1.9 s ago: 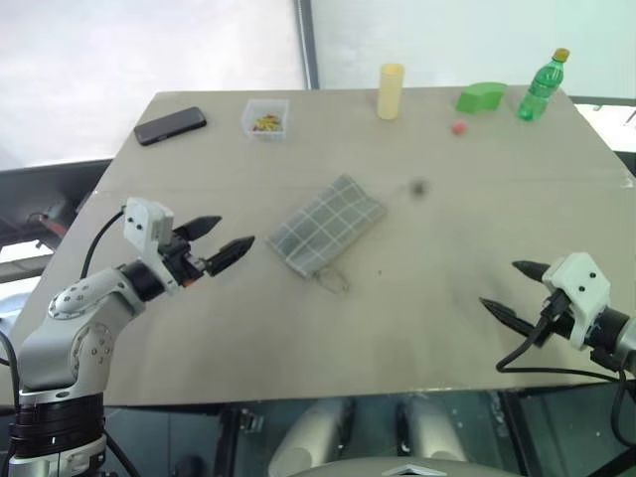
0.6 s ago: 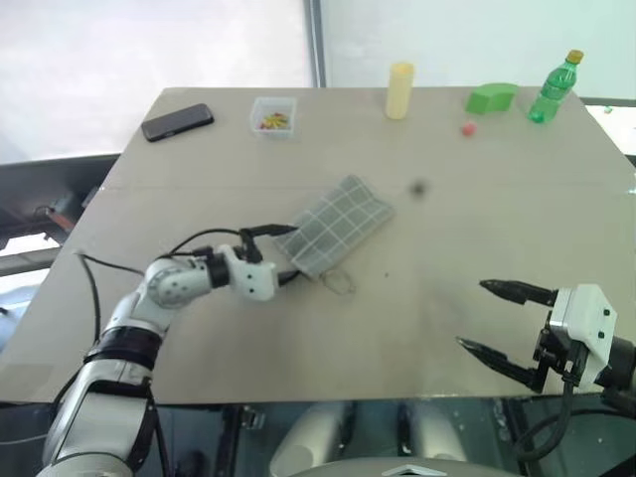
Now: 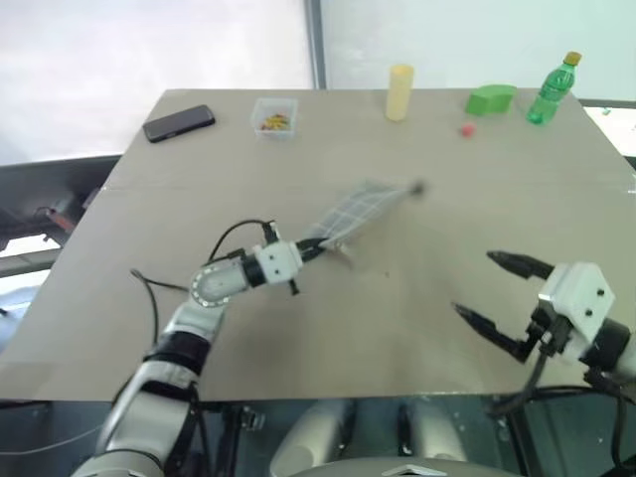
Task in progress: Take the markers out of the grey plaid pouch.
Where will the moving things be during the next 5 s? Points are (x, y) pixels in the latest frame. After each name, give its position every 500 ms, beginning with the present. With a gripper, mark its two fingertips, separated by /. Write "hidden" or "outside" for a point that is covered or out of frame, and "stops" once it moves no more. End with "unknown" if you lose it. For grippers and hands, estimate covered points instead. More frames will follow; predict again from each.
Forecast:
grey plaid pouch: (358, 214) (390, 229) (407, 236) (408, 235) (409, 234) (411, 234) (415, 235) (421, 243) (422, 244) (421, 244) (429, 245)
left gripper: (329, 238)/(329, 245) (345, 238)/(346, 242) (366, 255)/(366, 258) (365, 255)/(365, 259) (365, 255)/(365, 259) (367, 256)/(367, 260) (372, 255)/(372, 259) (377, 253)/(377, 257) (374, 253)/(374, 257) (374, 257)/(374, 261) (384, 258)/(384, 262)
right gripper: (486, 253)/(451, 303) (449, 208)/(413, 256) (386, 233)/(364, 275) (385, 241)/(367, 274) (385, 250)/(371, 273) (377, 258)/(365, 277) (380, 256)/(377, 263) (489, 211)/(490, 215) (526, 201)/(527, 204) (535, 219)/(513, 234) (469, 217)/(463, 224)

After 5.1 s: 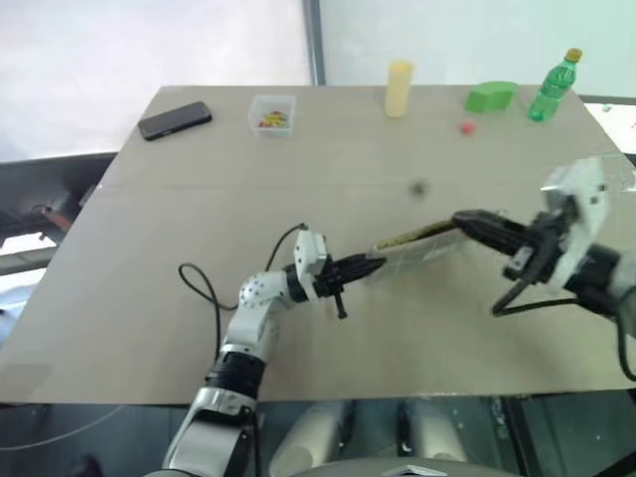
grey plaid pouch: (431, 245) (429, 258) (428, 275) (425, 288) (421, 271) (412, 261) (412, 249) (400, 242) (388, 240) (409, 264) (411, 277)
green highlighter marker: hidden hidden hidden hidden hidden (415, 261) (472, 216) (522, 214) (517, 241) stops
left gripper: (387, 258)/(387, 261) (386, 265)/(387, 270) (386, 274)/(387, 279) (381, 287)/(382, 291) (378, 275)/(379, 280) (374, 266)/(375, 270) (366, 252)/(367, 255) (355, 252)/(355, 256) (348, 260)/(348, 264) (367, 278)/(367, 282) (373, 291)/(374, 295)
right gripper: (452, 216)/(451, 220) (424, 240)/(422, 246) (411, 264)/(407, 270) (405, 283)/(400, 289) (399, 267)/(393, 276) (395, 257)/(389, 264) (467, 201)/(456, 213) (528, 176)/(511, 192) (538, 166)/(507, 193) (443, 241)/(443, 246) (396, 280)/(393, 286)

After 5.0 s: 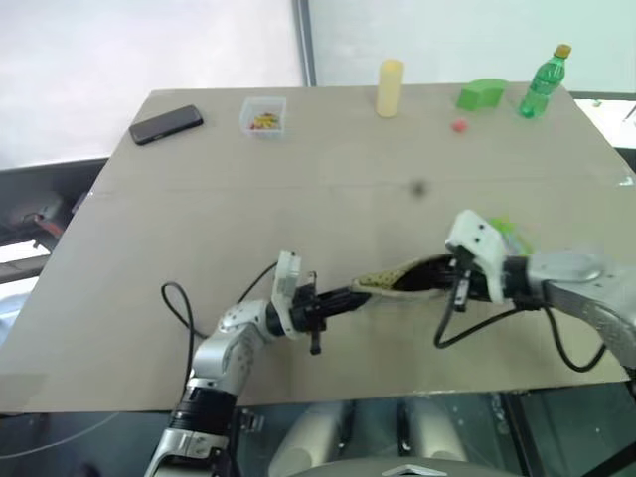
grey plaid pouch: (411, 277) (405, 275) (396, 266) (404, 265) (406, 265) (408, 265) (409, 265) (408, 266) (401, 258) (413, 264) (426, 269)
left gripper: (373, 291)/(374, 295) (370, 292)/(371, 296) (367, 287)/(368, 291) (364, 270)/(365, 274) (362, 270)/(363, 274) (360, 269)/(361, 273) (359, 268)/(360, 272) (359, 270)/(360, 274) (358, 274)/(359, 278) (373, 277)/(374, 281) (389, 280)/(390, 284)
right gripper: (396, 280)/(393, 286) (389, 278)/(384, 289) (378, 265)/(369, 282) (380, 263)/(378, 269) (399, 254)/(394, 267) (418, 246)/(410, 264) (434, 237)/(426, 256) (399, 258)/(396, 263) (381, 262)/(378, 269) (399, 268)/(397, 274) (418, 273)/(416, 278)

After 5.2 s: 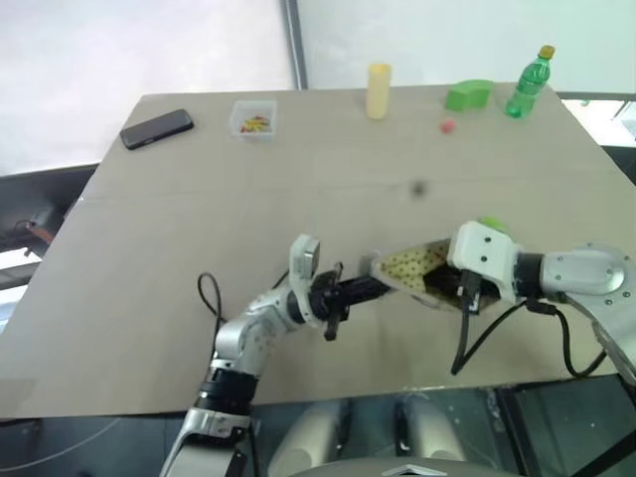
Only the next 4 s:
grey plaid pouch: (430, 271) (445, 276) (450, 265) (442, 248) (423, 246) (377, 221) (320, 207) (287, 233) (287, 233)
black marker with red cap: hidden hidden hidden (511, 203) (573, 214) (555, 253) (552, 253) stops
left gripper: (396, 281)/(396, 285) (406, 283)/(406, 287) (411, 271)/(411, 274) (399, 252)/(399, 256) (372, 255)/(372, 258) (334, 240)/(335, 244) (285, 236)/(289, 248) (246, 260)/(263, 288) (229, 256)/(258, 287)
right gripper: (425, 275)/(423, 280) (435, 276)/(433, 281) (447, 245)/(446, 252) (505, 199)/(507, 213) (566, 212)/(573, 228) (533, 223)/(528, 236) (502, 204)/(478, 225) (509, 246)/(480, 274) (556, 279)/(518, 310)

